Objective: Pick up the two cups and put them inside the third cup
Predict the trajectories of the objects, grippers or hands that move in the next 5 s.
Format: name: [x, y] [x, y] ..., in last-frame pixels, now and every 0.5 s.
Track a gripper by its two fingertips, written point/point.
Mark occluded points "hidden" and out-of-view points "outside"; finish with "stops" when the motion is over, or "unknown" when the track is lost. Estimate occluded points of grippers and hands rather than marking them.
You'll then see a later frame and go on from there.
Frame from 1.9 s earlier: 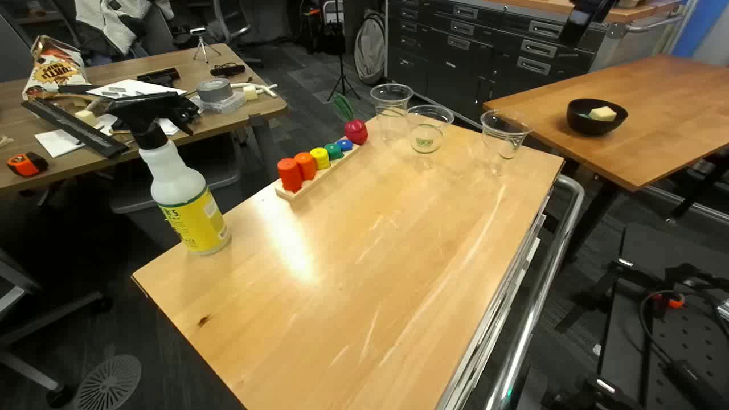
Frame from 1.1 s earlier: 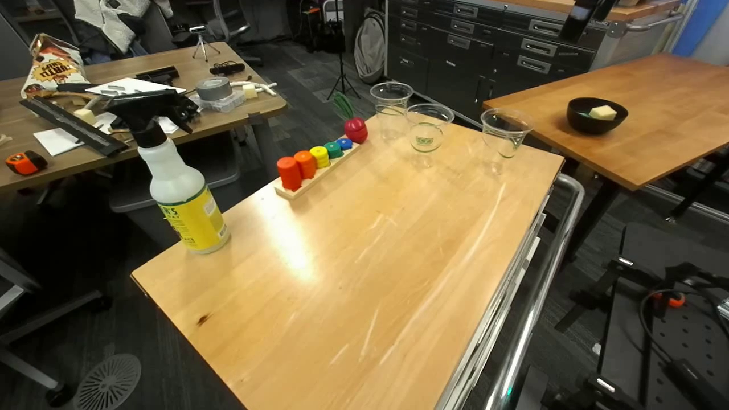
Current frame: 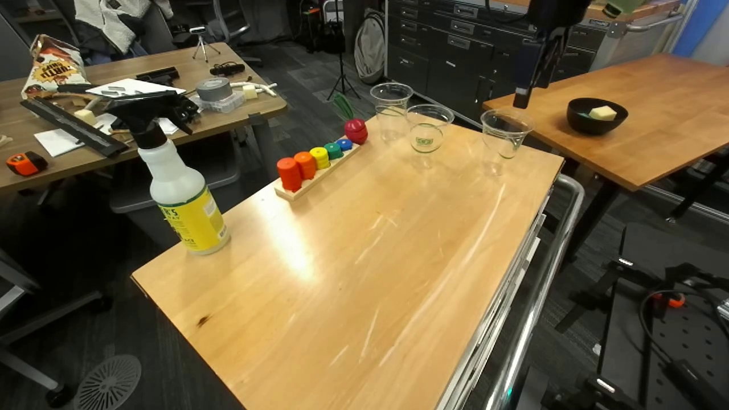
clear plastic cup: [501, 140] [501, 140] [500, 135] [499, 130] [501, 116] [491, 36] [445, 51] [434, 82] [429, 112] [426, 130] [426, 132]
black robot gripper: [519, 108]/[541, 88] [515, 125]/[535, 104] [513, 121]/[527, 105] [511, 115]/[520, 106] [514, 96]/[518, 92] [507, 10]/[511, 7] [459, 23]/[463, 19] [446, 60]/[449, 56] [438, 93]/[442, 90] [430, 102]/[442, 93] [436, 112]/[441, 100]

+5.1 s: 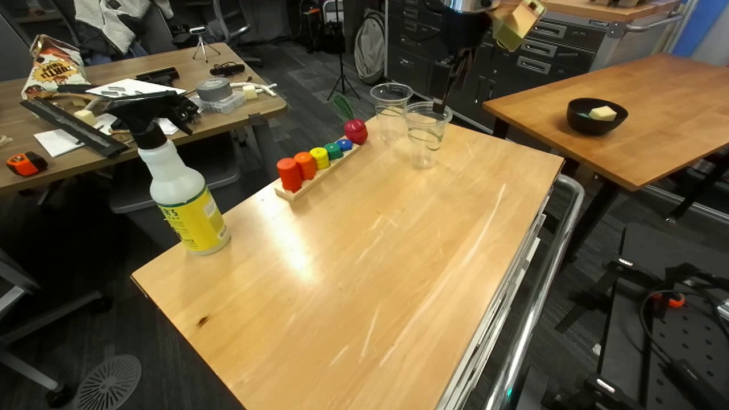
clear plastic cup: [426, 132] [428, 132] [435, 135] [450, 130] [478, 84] [473, 42] [433, 34] [405, 31] [395, 37] [395, 48] [395, 59]
clear plastic cup: [426, 134] [428, 134] [434, 137] [450, 133] [478, 88] [473, 45] [433, 37] [405, 34] [395, 40] [395, 51] [395, 61]
black robot gripper: [437, 114]/[441, 101] [438, 120]/[443, 109] [448, 124]/[453, 117] [466, 116]/[469, 111] [496, 65]/[499, 60] [490, 14]/[494, 9] [449, 8]/[453, 4] [421, 6]/[425, 3] [412, 14]/[416, 11] [412, 28]/[415, 25] [410, 41]/[414, 37]

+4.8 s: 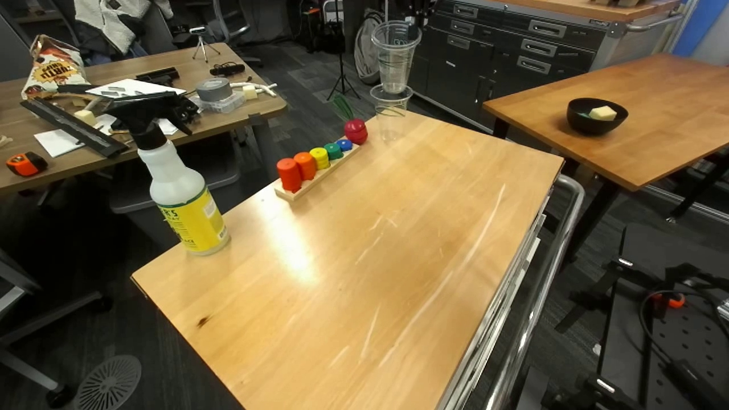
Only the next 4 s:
clear plastic cup: [395, 55] [394, 65] [393, 75] [392, 80] [395, 82] [396, 96] [397, 108] stops
clear plastic cup: [395, 57] [394, 67] [393, 77] [392, 82] [395, 85] [396, 98] [397, 110] stops
black robot gripper: [411, 36]/[415, 33] [409, 47]/[413, 44] [408, 58]/[411, 55] [407, 64]/[411, 60] [410, 64]/[415, 61] [408, 70]/[424, 65] [402, 69]/[435, 68] [398, 64]/[442, 68] outside

